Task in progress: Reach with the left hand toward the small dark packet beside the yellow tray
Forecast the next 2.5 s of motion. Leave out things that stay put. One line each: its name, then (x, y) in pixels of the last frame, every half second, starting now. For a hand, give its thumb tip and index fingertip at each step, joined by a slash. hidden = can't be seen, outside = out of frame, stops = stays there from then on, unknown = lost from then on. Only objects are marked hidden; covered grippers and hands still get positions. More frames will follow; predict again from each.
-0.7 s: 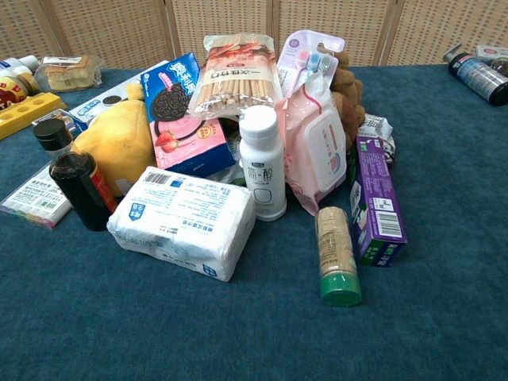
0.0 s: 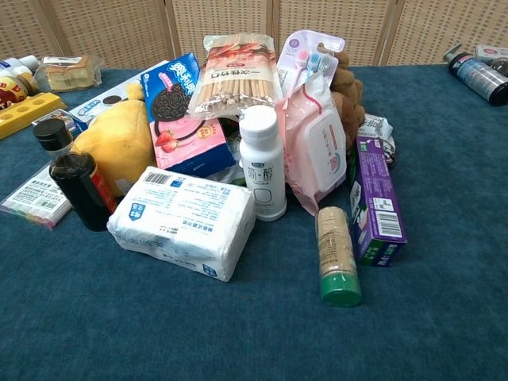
small dark packet: (56, 125) (56, 125) (56, 125) (56, 125) (57, 120) (57, 110)
left robot hand: outside (0, 119)/(26, 56) (19, 136)/(55, 73) (42, 143)/(75, 92) (50, 138)/(78, 105) (51, 128)/(79, 101)

